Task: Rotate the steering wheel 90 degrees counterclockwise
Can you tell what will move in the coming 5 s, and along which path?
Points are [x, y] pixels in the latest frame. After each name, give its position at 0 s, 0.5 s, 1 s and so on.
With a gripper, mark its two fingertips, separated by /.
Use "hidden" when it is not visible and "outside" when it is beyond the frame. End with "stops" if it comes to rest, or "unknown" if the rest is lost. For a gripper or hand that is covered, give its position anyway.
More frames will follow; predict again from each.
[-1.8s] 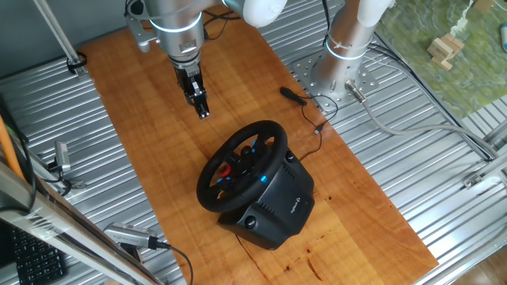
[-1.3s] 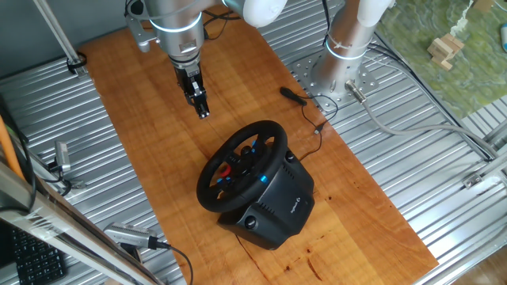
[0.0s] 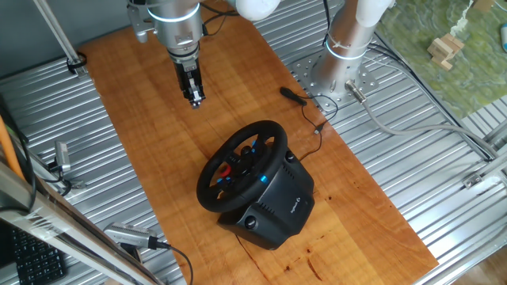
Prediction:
gripper: [195, 106]/[194, 104] [195, 105]/[195, 105] [194, 105]/[194, 105] [185, 110]/[185, 110] [185, 117]/[185, 117] [189, 132]/[189, 132] [191, 142]/[191, 142] [195, 152]/[195, 152] [196, 157]/[196, 157] [199, 162]/[199, 162] [198, 164]/[198, 164]

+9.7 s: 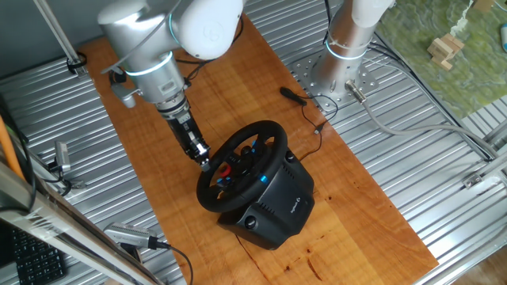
gripper: [205, 167]/[205, 167] [206, 171]/[206, 171] [208, 177]/[208, 177] [209, 181]/[209, 181] [209, 184]/[209, 184] [209, 185]/[209, 185] [209, 186]/[209, 186] [209, 187]/[209, 187] [210, 189]/[210, 189] stops

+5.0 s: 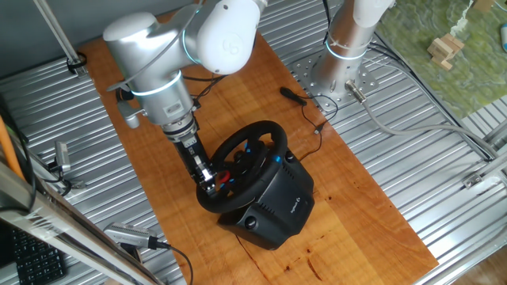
gripper: [212, 192]/[212, 192] [213, 193]/[213, 193] [214, 194]/[214, 194] [215, 195]/[215, 195] [217, 195]/[217, 195] [219, 195]/[219, 195] [221, 196]/[221, 196] [223, 195]/[223, 195] [226, 196]/[226, 196] stops

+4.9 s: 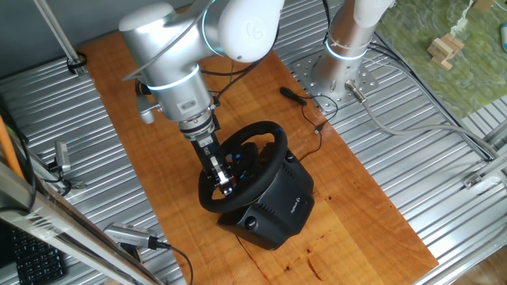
gripper: [230, 196]/[230, 196] [232, 196]/[232, 196] [234, 195]/[234, 195] [235, 195]/[235, 195] [237, 195]/[237, 195] [239, 194]/[239, 194] [240, 194]/[240, 194] [241, 193]/[241, 193] stops

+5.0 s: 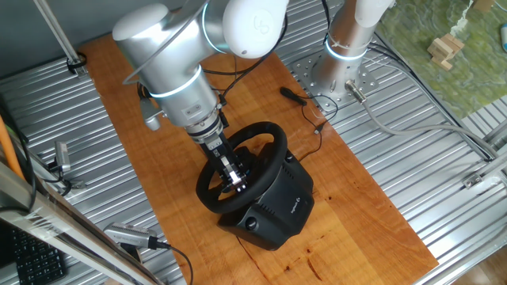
gripper: [244, 191]/[244, 191] [246, 189]/[246, 189] [247, 188]/[247, 188] [249, 187]/[249, 187] [250, 184]/[250, 184] [252, 183]/[252, 183] [254, 181]/[254, 181] [255, 179]/[255, 179] [257, 178]/[257, 178] stops

